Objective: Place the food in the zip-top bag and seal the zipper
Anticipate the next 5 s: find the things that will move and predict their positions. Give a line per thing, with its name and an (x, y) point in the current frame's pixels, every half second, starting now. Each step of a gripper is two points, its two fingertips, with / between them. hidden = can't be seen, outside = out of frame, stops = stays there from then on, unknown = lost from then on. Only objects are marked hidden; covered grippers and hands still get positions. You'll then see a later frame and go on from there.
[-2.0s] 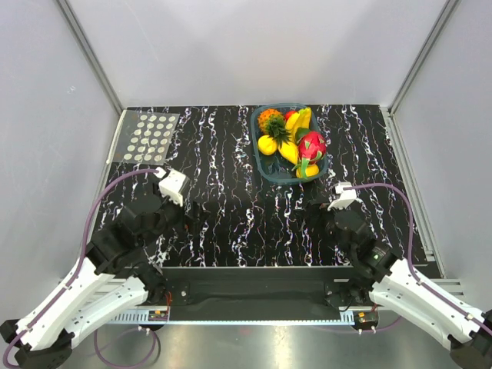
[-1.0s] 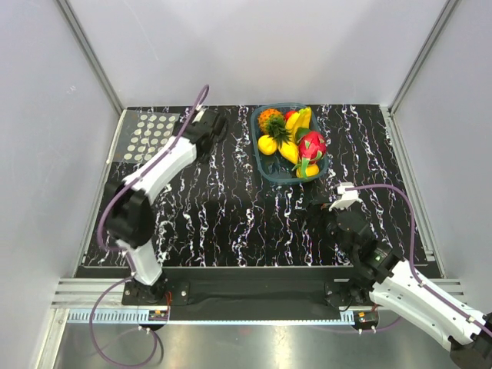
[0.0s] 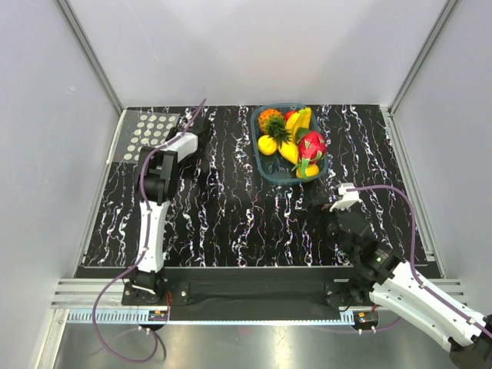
polka-dot zip-top bag: (144, 138) (141, 135) (146, 141) (159, 141) (212, 165) (220, 187) (219, 202) (218, 214) stops
robot's left gripper: (157, 153)/(167, 159) (160, 155)/(160, 155) (167, 155)/(167, 155) (180, 146)/(180, 146) (217, 167)/(217, 167) (226, 187)/(226, 187) (186, 207)/(186, 207) (159, 200)/(177, 191) (201, 208)/(216, 210) (239, 209)/(247, 212) (247, 212)/(256, 217)

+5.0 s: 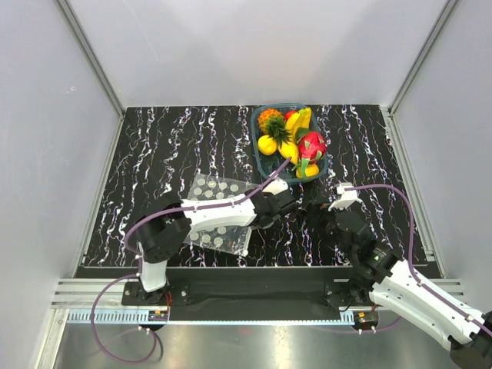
polka-dot zip-top bag: (218, 214) (218, 214) (218, 214) (217, 214) (216, 213) (214, 212) (217, 209) (220, 207) (223, 206) (226, 207) (229, 207)
robot's left gripper: (247, 212)/(256, 217) (247, 212)/(257, 217) (247, 212)/(252, 215) (244, 211)/(257, 218) (247, 213)/(251, 216) (247, 213)/(247, 213) (243, 197)/(243, 197) (240, 200)/(240, 200) (235, 196)/(235, 196) (229, 195)/(230, 195) (230, 193)/(237, 196)
robot's right gripper: (295, 210)/(318, 208) (295, 210)/(318, 208) (295, 210)/(318, 208) (295, 210)/(318, 208) (295, 210)/(318, 208) (295, 210)/(318, 208) (269, 211)/(287, 213) (249, 203)/(267, 204) (248, 196)/(256, 197) (251, 195)/(251, 195) (251, 195)/(251, 195)

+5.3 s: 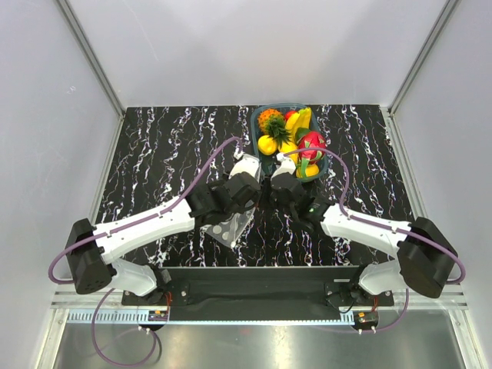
polka-dot zip-top bag: (230, 208) (225, 206) (218, 205) (220, 203) (226, 200) stops
red dragon fruit: (311, 150) (311, 150) (311, 150) (311, 150) (311, 150) (311, 150) (310, 150) (309, 150) (308, 149) (304, 151) (291, 168)
yellow lemon: (307, 171) (307, 171) (307, 171) (307, 171) (307, 171) hidden hidden hidden hidden (317, 165) (317, 165)
robot's left gripper: (233, 194)/(240, 197) (235, 202)/(237, 202) (210, 185)/(210, 185) (207, 183)/(207, 183) (219, 184)/(219, 184) (227, 188)/(227, 188) (225, 186)/(225, 186) (225, 186)/(225, 186) (225, 186)/(225, 186) (226, 186)/(226, 186) (231, 186)/(231, 186)
robot's right gripper: (250, 195)/(250, 195) (251, 193)/(251, 193) (254, 200)/(254, 200) (255, 204)/(263, 205) (257, 196)/(273, 198) (257, 197)/(273, 198) (285, 175)/(303, 179) (292, 163)/(311, 172) (304, 161)/(304, 161) (299, 157)/(299, 157) (287, 186)/(287, 186)

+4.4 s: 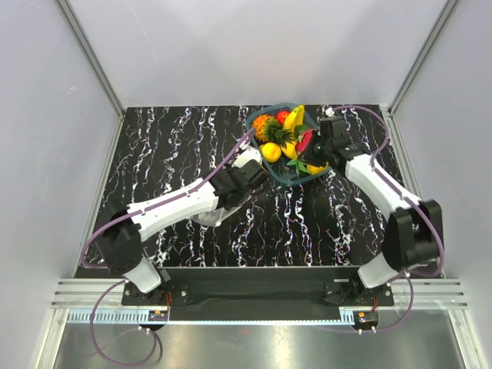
polka-dot zip-top bag: (224, 198) (225, 199) (225, 199) (225, 200) (231, 202) (236, 204) (245, 210) (253, 216) (247, 217) (247, 217) (239, 207)
red dragon fruit: (307, 147) (293, 164) (280, 181) (268, 197) (262, 204) (257, 211) (257, 207) (257, 200) (248, 215) (248, 214) (238, 207)
robot's left gripper: (226, 185)/(226, 185) (231, 186)/(231, 186) (233, 187)/(233, 187) (236, 189)/(236, 189) (237, 186)/(237, 186) (246, 192)/(246, 192) (253, 198)/(253, 198) (253, 207)/(253, 207) (248, 203)/(248, 203) (246, 200)/(246, 200) (229, 193)/(229, 193)
robot's right gripper: (300, 158)/(300, 158) (288, 181)/(288, 181) (283, 200)/(283, 200) (269, 210)/(269, 210) (268, 210)/(268, 210) (258, 223)/(258, 223) (259, 222)/(259, 222) (250, 208)/(262, 207) (259, 199)/(271, 197) (272, 208)/(289, 209) (271, 194)/(271, 194)

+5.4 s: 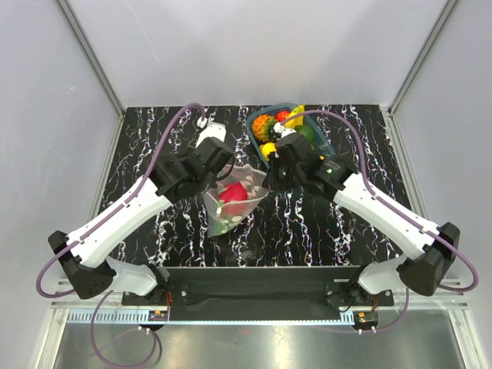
polka-dot zip-top bag: (233, 199) (228, 200) (225, 202) (224, 202) stops
red dragon fruit: (231, 201) (222, 201) stops
robot's left gripper: (204, 173)/(204, 173) (204, 179)/(204, 179) (209, 178)/(209, 178) (210, 180)/(210, 180) stops
robot's right gripper: (264, 184)/(264, 184) (254, 185)/(271, 182) (289, 161)/(306, 162) (289, 161)/(308, 154) (285, 152)/(304, 144) (299, 143)/(318, 139) (301, 140)/(318, 139) (297, 142)/(312, 143) (291, 140)/(305, 142) (277, 158)/(292, 158) (286, 114)/(305, 107)

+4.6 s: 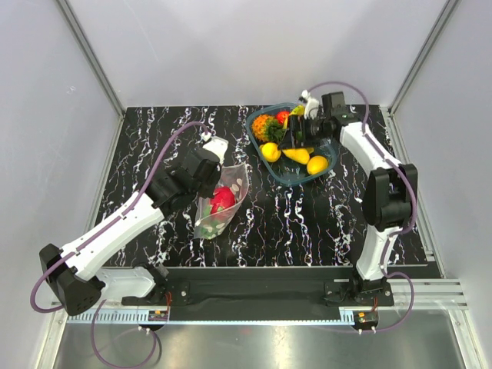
blue plastic tray: (291, 145) (291, 145) (291, 145) (284, 155) (278, 168) (278, 173) stops
small pineapple: (270, 129) (270, 129) (269, 130) (259, 141) (253, 153) (254, 158) stops
yellow lemon: (271, 152) (271, 152) (271, 152) (263, 163) (258, 177) (258, 183) stops
yellow lemon: (317, 165) (317, 165) (317, 165) (310, 175) (307, 187) (307, 193) stops
yellow mango: (295, 152) (295, 152) (295, 152) (288, 163) (283, 177) (284, 182) stops
yellow banana bunch: (295, 126) (295, 127) (295, 129) (288, 143) (283, 155) stops
red apple: (283, 118) (283, 118) (283, 118) (274, 128) (268, 139) (267, 143) stops
green avocado: (304, 135) (304, 135) (304, 135) (297, 143) (293, 155) (293, 161) (293, 160) (293, 160) (293, 160) (292, 159) (288, 152)
robot's right gripper: (279, 148)/(295, 147) (287, 111)/(307, 105) (287, 107)/(306, 96) (262, 136)/(273, 121) (257, 155)/(268, 139) (257, 135)/(272, 118) (275, 148)/(296, 138) (282, 165)/(300, 159) (285, 161)/(301, 157) (284, 162)/(299, 159) (288, 156)/(304, 153)

